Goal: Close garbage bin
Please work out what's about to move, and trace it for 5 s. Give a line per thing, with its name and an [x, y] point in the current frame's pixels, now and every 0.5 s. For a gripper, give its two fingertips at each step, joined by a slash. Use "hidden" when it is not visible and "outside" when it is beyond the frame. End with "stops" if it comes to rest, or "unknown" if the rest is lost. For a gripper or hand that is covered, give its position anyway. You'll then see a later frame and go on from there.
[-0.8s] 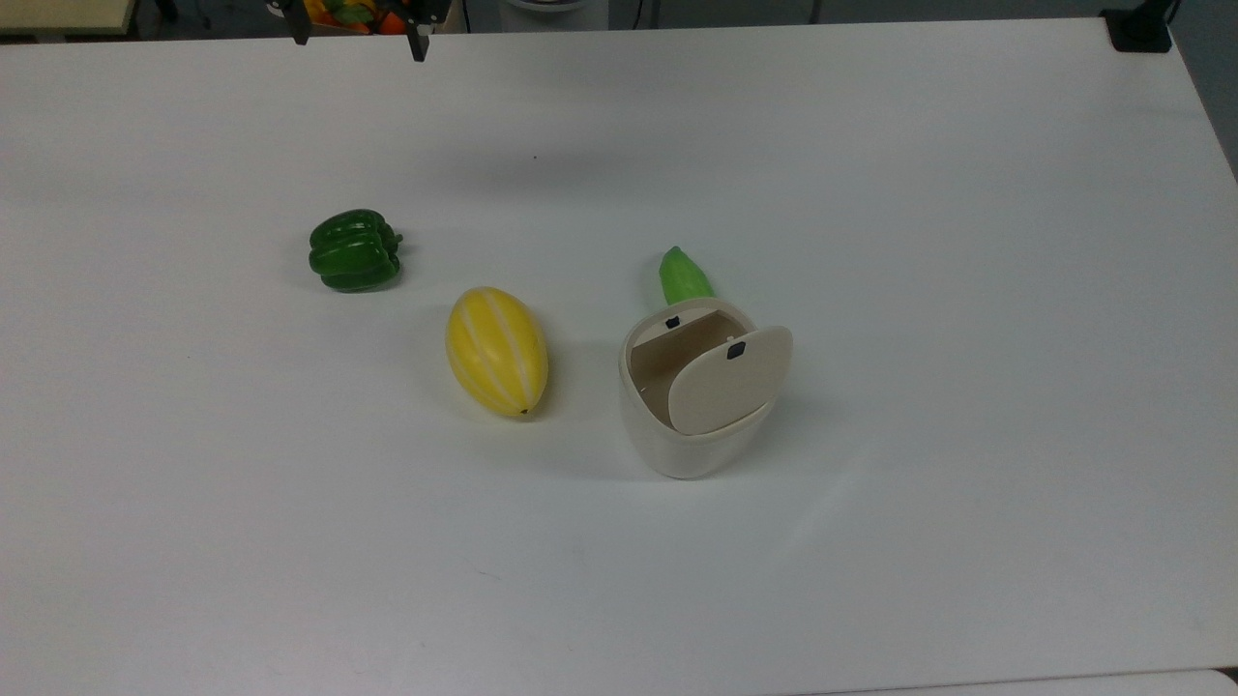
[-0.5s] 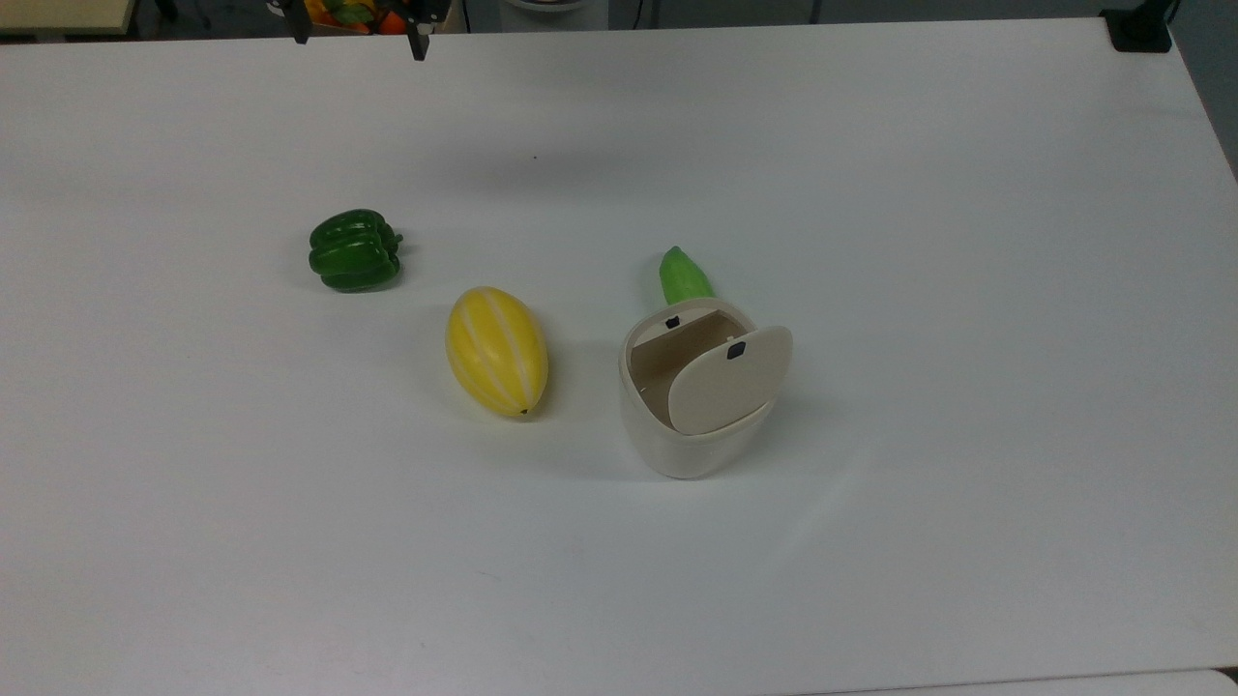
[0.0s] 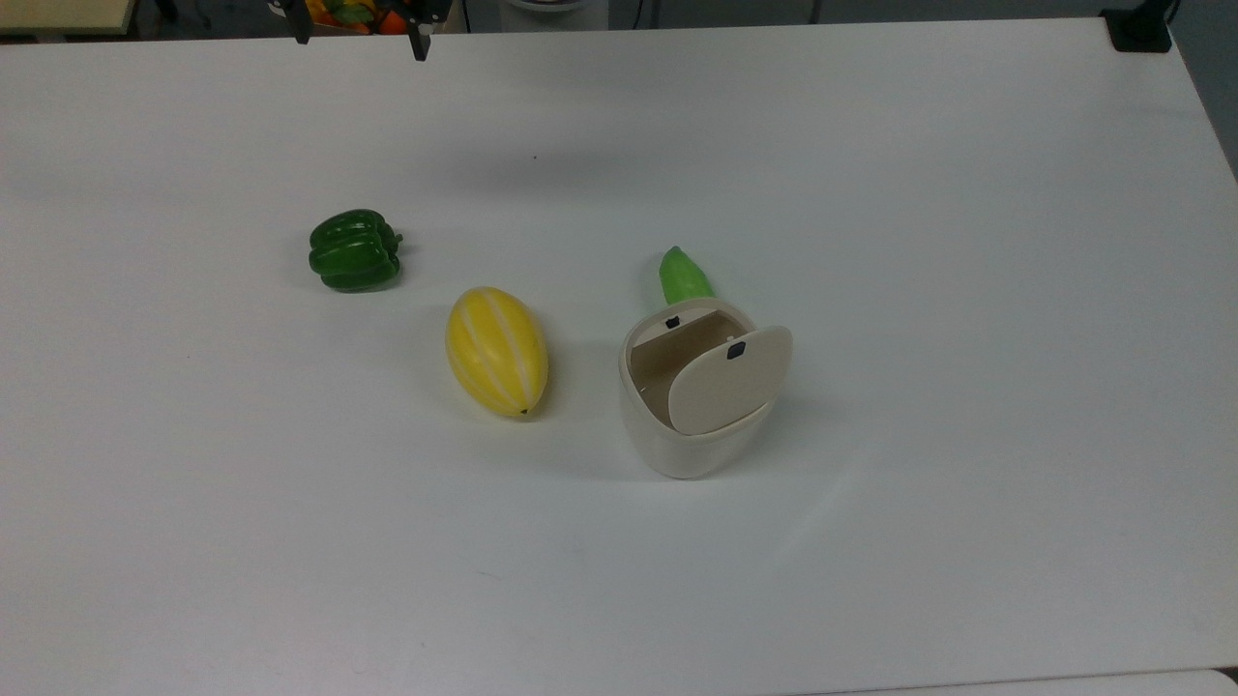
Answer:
beige garbage bin lid: [731, 381] [731, 381] [731, 381] [731, 381] [731, 381] [731, 381] [731, 381] [731, 381] [731, 381] [724, 373] [710, 364]
gripper: [318, 44]/[423, 59] [319, 47]/[423, 58] [367, 65]/[407, 65] [469, 86]/[470, 86] [540, 135]/[541, 135] [618, 260]/[619, 260] [651, 328]/[652, 328] [721, 349]/[722, 349] [747, 389]/[748, 388] [735, 367]/[736, 367] [714, 338]/[715, 338]

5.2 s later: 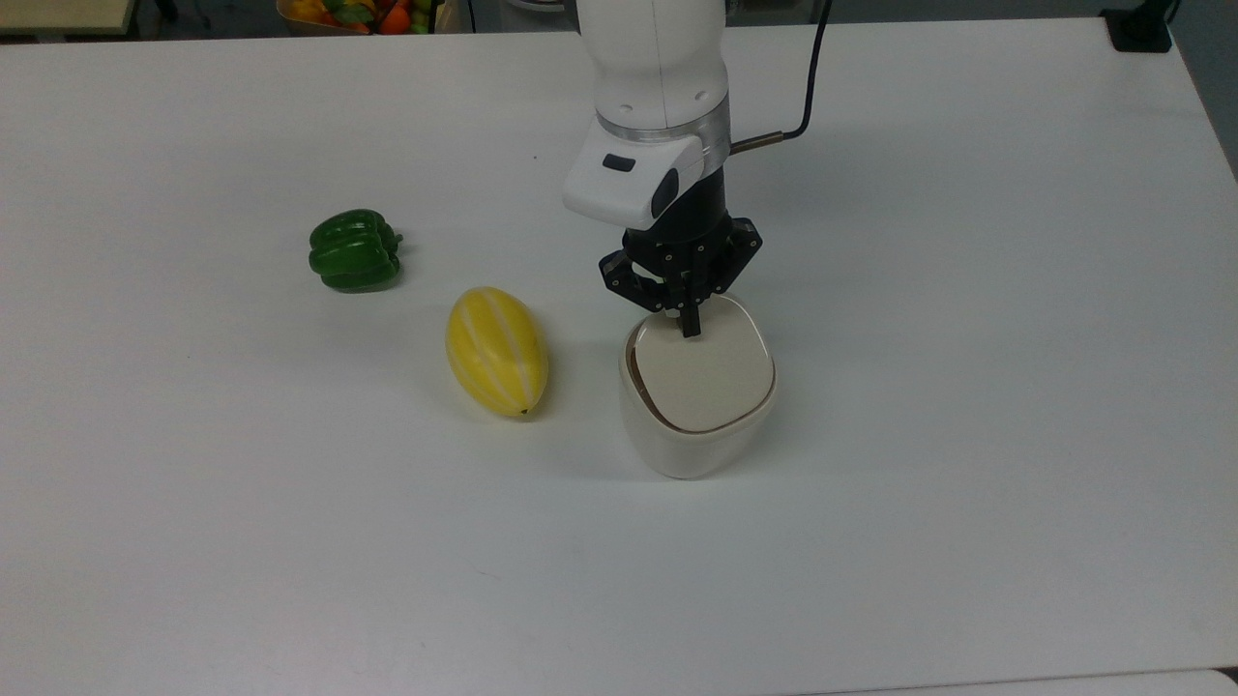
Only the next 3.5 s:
gripper: [692, 336]/[693, 336] [682, 339]/[682, 339] [681, 342]/[682, 342] [642, 310]/[643, 309] [483, 212]/[520, 207] [350, 115]/[451, 107] [303, 64]/[405, 65] [301, 45]/[399, 64]

